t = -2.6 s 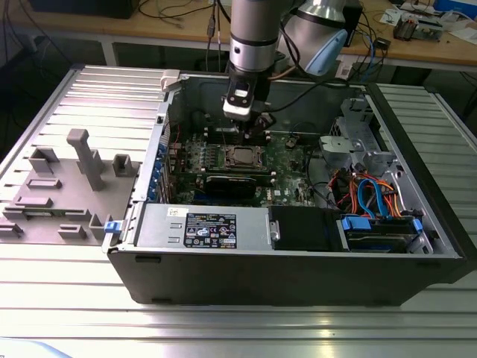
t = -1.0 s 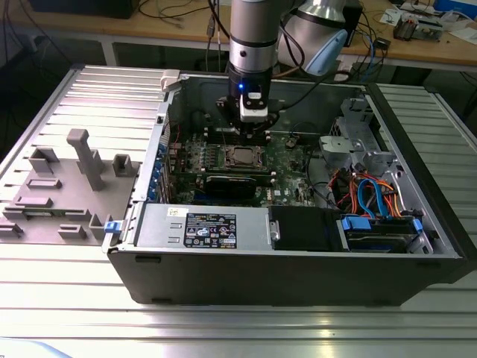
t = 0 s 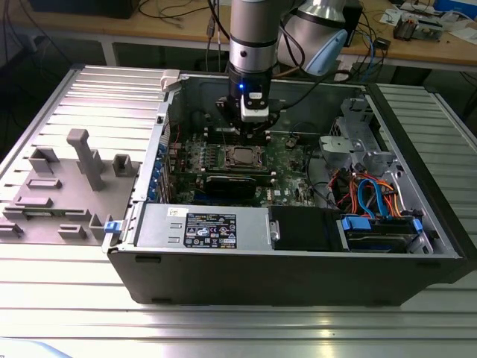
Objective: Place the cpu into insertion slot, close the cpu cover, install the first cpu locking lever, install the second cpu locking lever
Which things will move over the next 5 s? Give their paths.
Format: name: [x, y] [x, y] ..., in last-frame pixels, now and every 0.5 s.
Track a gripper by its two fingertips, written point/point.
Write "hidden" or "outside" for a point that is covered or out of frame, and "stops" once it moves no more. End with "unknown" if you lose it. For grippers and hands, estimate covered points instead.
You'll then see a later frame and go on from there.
gripper: [244, 144]/[244, 144] [244, 144]/[244, 144] [243, 144]/[243, 144] [243, 144]/[243, 144] [243, 144]/[243, 144] [238, 143]/[238, 143] [231, 143]/[231, 143] [230, 143]/[230, 143] [230, 143]/[229, 143] [225, 142]/[225, 142] [219, 140]/[218, 140]

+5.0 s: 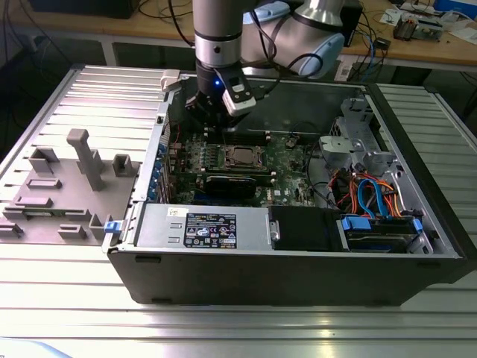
gripper: [219, 140]/[218, 140] [214, 137]/[214, 137] [214, 133]/[214, 133] [215, 130]/[214, 130] [216, 129]/[216, 129] [218, 129]/[218, 129] stops

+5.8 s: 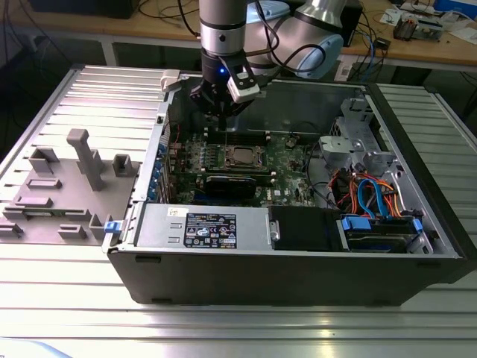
metal cpu locking lever: [227, 136] [227, 136] [229, 136] [235, 138] [241, 139] stops
gripper: [222, 129]/[221, 129] [222, 129]/[222, 129] [222, 129]/[222, 129] [224, 129]/[224, 129] [224, 129]/[224, 129] [225, 129]/[225, 129] [226, 129]/[226, 129] [228, 132]/[228, 132] [231, 133]/[230, 133] [233, 136]/[233, 136] [233, 137]/[233, 137]

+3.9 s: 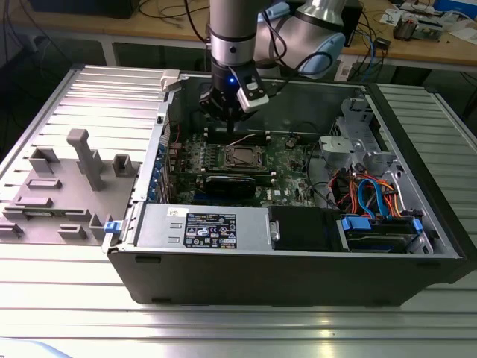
gripper: [230, 133]/[230, 133] [232, 135]/[232, 135] [233, 137]/[233, 137] [233, 137]/[233, 137] [235, 137]/[234, 137] [239, 137]/[238, 137] [241, 136]/[241, 136] [244, 136]/[243, 136] [245, 137]/[244, 136] stops

